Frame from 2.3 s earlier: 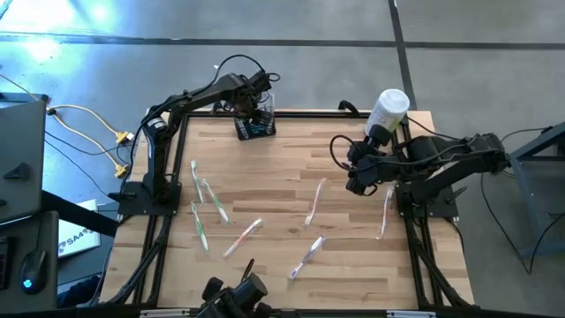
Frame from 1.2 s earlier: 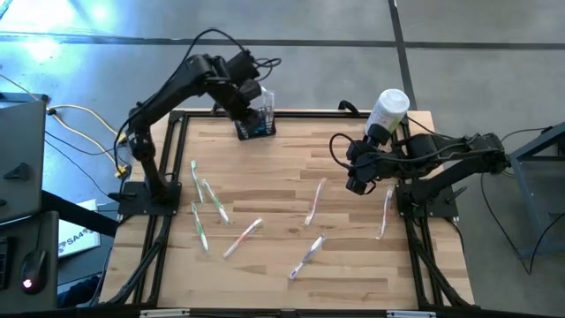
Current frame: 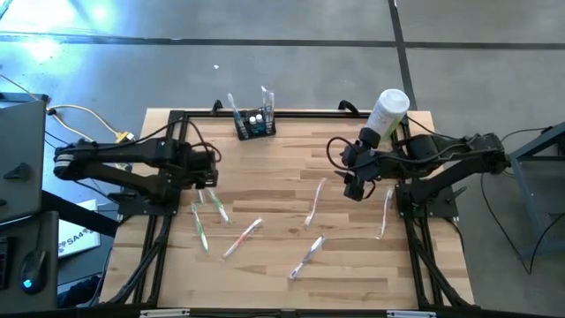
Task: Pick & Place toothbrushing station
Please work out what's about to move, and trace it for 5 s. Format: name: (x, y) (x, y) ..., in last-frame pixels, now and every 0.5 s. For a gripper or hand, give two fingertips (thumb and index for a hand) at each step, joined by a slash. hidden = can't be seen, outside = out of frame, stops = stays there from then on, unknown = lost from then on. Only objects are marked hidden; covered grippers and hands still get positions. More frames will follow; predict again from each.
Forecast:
robot's left gripper: (192, 188)/(200, 188) (189, 191)/(197, 190) (197, 184)/(205, 183) (208, 189)/(214, 193) (210, 188)/(213, 195) (208, 197)/(215, 200) (210, 203)/(218, 202) (208, 209)/(216, 208) (210, 211)/(218, 210) (215, 210)/(223, 209) (221, 205)/(228, 203)

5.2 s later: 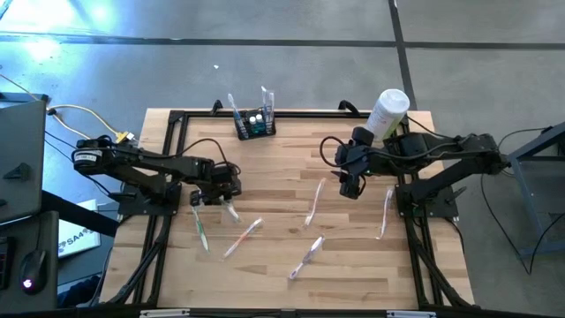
green wrapped toothbrush: (224, 201) (223, 200) (224, 197) (231, 186) (232, 154) (231, 116) (234, 104) (237, 108) (237, 112) (238, 116) (239, 117)
robot's left gripper: (220, 205)/(228, 203) (216, 206)/(223, 205) (220, 206)/(221, 206) (231, 193)/(231, 193) (231, 140)/(231, 140) (235, 106)/(235, 106) (231, 104)/(231, 104) (239, 107)/(239, 107) (235, 111)/(235, 111) (235, 118)/(235, 118) (239, 122)/(239, 122)
robot's right gripper: (333, 171)/(337, 156) (332, 171)/(336, 156) (331, 171)/(335, 156) (330, 171)/(334, 156) (331, 171)/(335, 156) (332, 169)/(336, 154) (334, 160)/(339, 146) (330, 158)/(334, 144) (329, 159)/(334, 145) (321, 155)/(326, 141) (319, 154)/(323, 140)

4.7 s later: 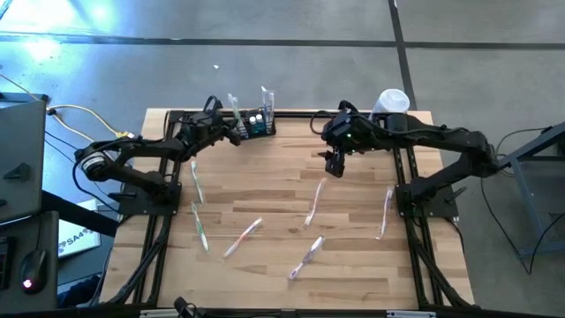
robot's left gripper: (238, 120)/(238, 120) (239, 122)/(239, 122) (239, 119)/(239, 119) (239, 122)/(239, 122) (239, 122)/(240, 123) (239, 117)/(244, 120) (237, 109)/(241, 112) (233, 112)/(237, 115) (251, 129)/(255, 134) (246, 160)/(249, 166) (245, 180)/(247, 186)
robot's right gripper: (319, 155)/(323, 141) (319, 153)/(323, 140) (320, 153)/(324, 140) (319, 151)/(323, 137) (317, 153)/(321, 139) (319, 154)/(323, 140) (320, 155)/(324, 141) (322, 156)/(326, 143) (329, 164)/(333, 150) (334, 184)/(337, 170) (330, 197)/(332, 182)

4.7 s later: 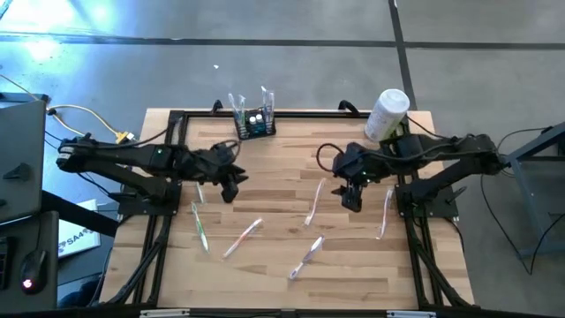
green wrapped toothbrush: (197, 182) (197, 182) (197, 182) (197, 182) (197, 182) (197, 182) (197, 182) (197, 183) (211, 175) (246, 154) (264, 161)
robot's left gripper: (245, 172)/(248, 177) (240, 188)/(242, 193) (208, 195)/(213, 199) (193, 190)/(200, 191) (195, 190)/(202, 189) (195, 186)/(201, 186) (192, 193)/(199, 192) (195, 193)/(197, 193) (206, 190)/(207, 190) (241, 167)/(241, 167) (266, 172)/(265, 172)
robot's right gripper: (333, 192)/(335, 178) (325, 196)/(328, 182) (328, 201)/(334, 189) (320, 204)/(325, 190) (319, 205)/(322, 190) (319, 205)/(322, 190) (320, 204)/(323, 189) (320, 203)/(323, 188) (319, 202)/(323, 188) (309, 194)/(314, 180) (289, 174)/(292, 157)

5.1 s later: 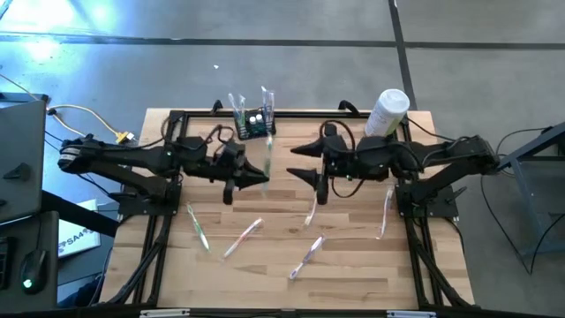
green wrapped toothbrush: (267, 164) (275, 169) (277, 173) (279, 176) (281, 180) (288, 146) (276, 126) (270, 115) (267, 105) (267, 109) (265, 112)
robot's left gripper: (270, 178)/(270, 179) (277, 183)/(277, 184) (281, 189)/(281, 190) (281, 190)/(280, 192) (280, 188)/(279, 193) (268, 185)/(266, 196) (239, 182)/(239, 192) (235, 182)/(237, 189) (226, 159)/(232, 165) (223, 150)/(230, 154) (228, 156)/(236, 161)
robot's right gripper: (288, 168)/(292, 151) (282, 173)/(285, 157) (275, 184)/(276, 168) (275, 177)/(276, 173) (276, 178)/(276, 177) (287, 144)/(288, 144) (272, 124)/(272, 123) (273, 90)/(273, 89) (267, 92)/(267, 91) (265, 98)/(265, 97) (264, 103)/(264, 102)

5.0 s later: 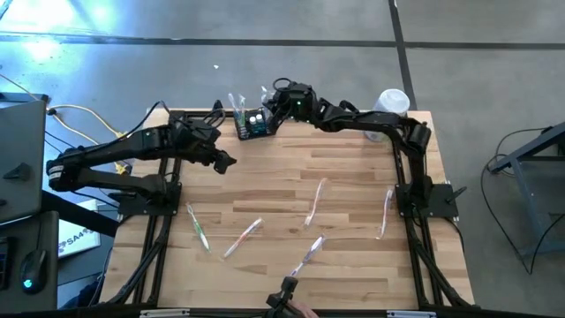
hand on the right: (285, 310)/(291, 301) (284, 310)/(290, 302) (287, 307)/(294, 297) (287, 306)/(294, 296) (287, 305)/(294, 295) (286, 303)/(294, 292) (288, 302)/(296, 290) (290, 305)/(298, 294) (292, 308)/(300, 299) outside outside
robot's right gripper: (264, 103)/(264, 102) (263, 108)/(264, 107) (267, 104)/(267, 104) (267, 106)/(267, 106) (266, 107)/(267, 105) (263, 110)/(267, 106) (262, 110)/(269, 103) (259, 113)/(266, 106) (264, 108)/(271, 100) (268, 119)/(273, 108) (322, 169)/(327, 158)

